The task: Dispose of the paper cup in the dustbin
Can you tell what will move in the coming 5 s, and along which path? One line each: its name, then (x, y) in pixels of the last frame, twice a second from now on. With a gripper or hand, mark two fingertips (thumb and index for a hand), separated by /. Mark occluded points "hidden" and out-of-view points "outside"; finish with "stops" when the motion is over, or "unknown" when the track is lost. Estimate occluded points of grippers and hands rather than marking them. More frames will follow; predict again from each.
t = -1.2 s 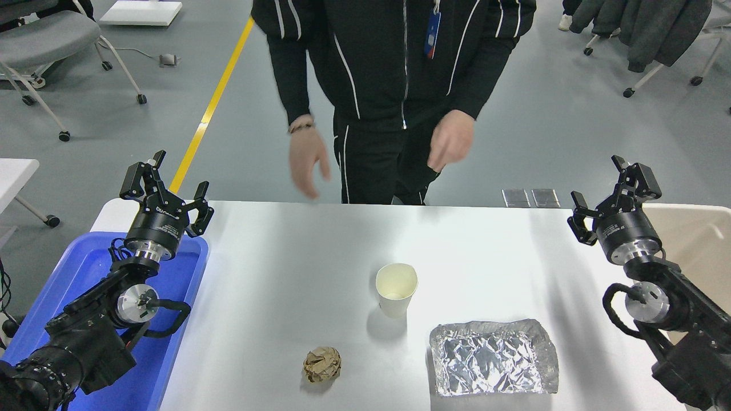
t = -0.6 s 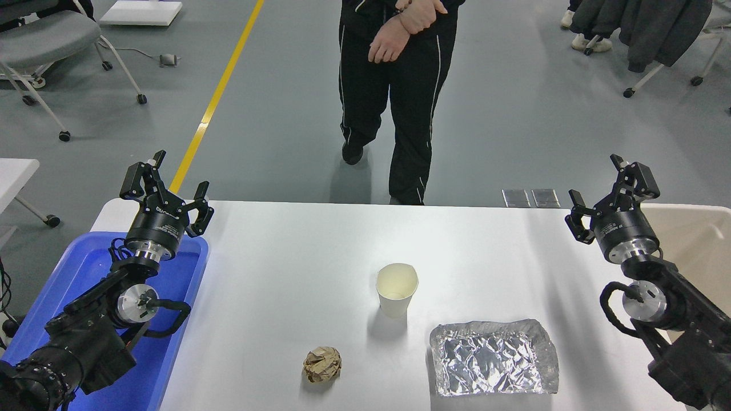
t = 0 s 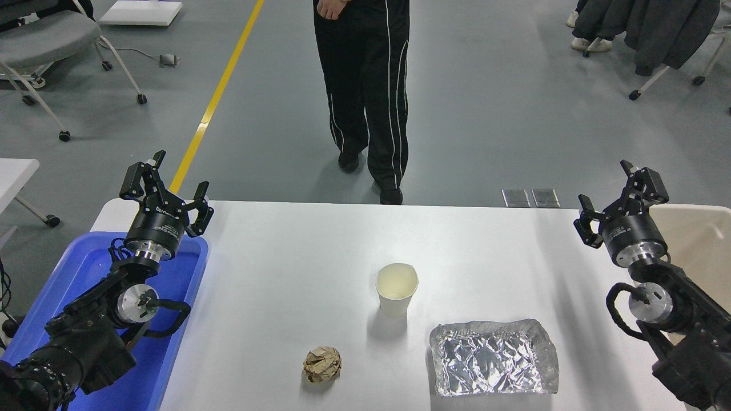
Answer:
white paper cup: (396, 288) (396, 288) (396, 288) (396, 288) (396, 288) (396, 288) (396, 288) (401, 290) (406, 283) (410, 253) (423, 164)
right gripper: (581, 196)/(624, 161) (593, 193)/(634, 159) (551, 168)/(570, 127) (427, 148)/(438, 143) (385, 240)/(391, 245) (391, 272)/(399, 280) (396, 281)/(404, 290) (406, 280)/(413, 289) (413, 269)/(420, 276) (420, 241)/(426, 246) (443, 157)/(450, 161)
left hand: outside (375, 0)/(383, 1) (399, 0)/(409, 6) (397, 0)/(408, 8) (385, 0)/(395, 9) (379, 0)/(390, 10) stops
right hand: (319, 3)/(319, 14) (333, 16)/(332, 27) (348, 30)/(347, 42) (344, 34)/(343, 46) (334, 35)/(333, 46) (329, 35)/(328, 46) stops

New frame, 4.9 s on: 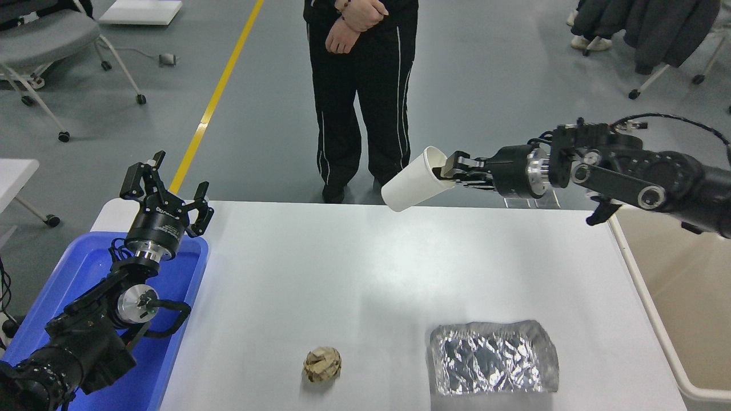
white paper cup: (417, 179) (447, 105) (575, 82) (676, 124) hidden hidden (701, 296) (697, 304) hidden hidden hidden
right gripper: (434, 171)/(441, 175) (479, 101)/(486, 107) (599, 87)/(604, 94) (693, 132)/(699, 137) outside outside (706, 286)/(720, 282) (703, 274)/(717, 270) (702, 204)/(718, 195) (693, 107)/(724, 69) (619, 91)/(675, 43)
left hand: (377, 1)/(387, 13) (376, 1)/(387, 11) (376, 1)/(387, 11) (376, 1)/(387, 11) (376, 1)/(387, 12) (376, 2)/(387, 14) (376, 2)/(387, 14) (376, 2)/(387, 13) (381, 1)/(391, 13) (404, 1)/(414, 13) (419, 5)/(430, 17)
right hand: (328, 39)/(328, 50) (329, 39)/(329, 50) (329, 39)/(329, 49) (329, 38)/(329, 49) (329, 39)/(329, 50) (328, 40)/(328, 51) (327, 40)/(327, 51) (326, 39)/(327, 49) (329, 36)/(330, 46) (351, 39)/(351, 50) (366, 44)/(364, 53)

